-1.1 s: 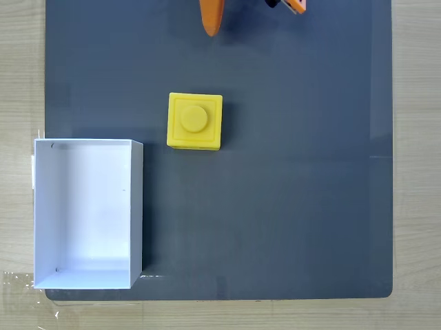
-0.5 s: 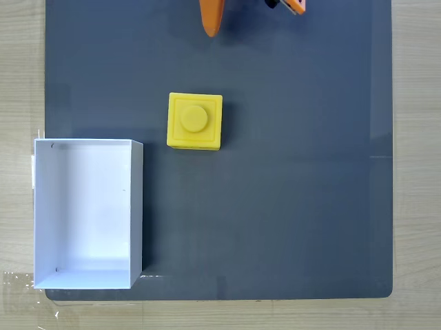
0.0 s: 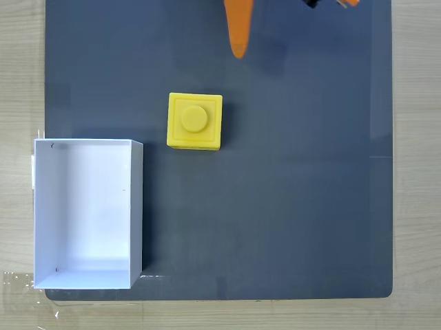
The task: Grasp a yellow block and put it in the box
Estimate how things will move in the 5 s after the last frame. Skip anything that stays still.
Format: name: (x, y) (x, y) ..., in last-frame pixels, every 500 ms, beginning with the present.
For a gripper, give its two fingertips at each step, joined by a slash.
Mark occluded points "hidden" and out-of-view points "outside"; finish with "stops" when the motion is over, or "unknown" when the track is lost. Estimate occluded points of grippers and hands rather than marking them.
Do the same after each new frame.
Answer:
yellow block: (194, 121) (194, 121) (194, 121) (194, 121) (195, 125) (138, 177) (68, 240) (81, 241) (87, 247) (87, 241) (87, 240)
gripper: (240, 55)/(240, 56) (234, 42)/(237, 76) (200, 66)/(204, 128) (199, 100)/(204, 155) (198, 107)/(201, 141) (205, 168)/(212, 212) (87, 216)/(68, 255) (96, 220)/(80, 255) (88, 215)/(69, 270) (87, 189)/(51, 261) (172, 57)/(171, 60)

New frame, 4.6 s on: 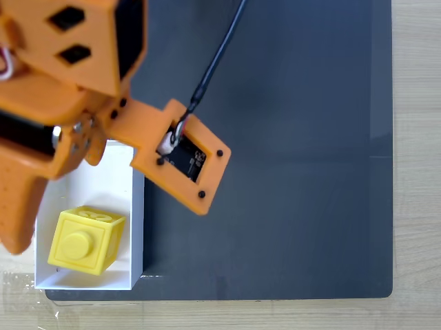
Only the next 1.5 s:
gripper: (92, 159)/(55, 222) (186, 50)/(185, 51) (205, 49)/(205, 49) (208, 50)/(208, 50)

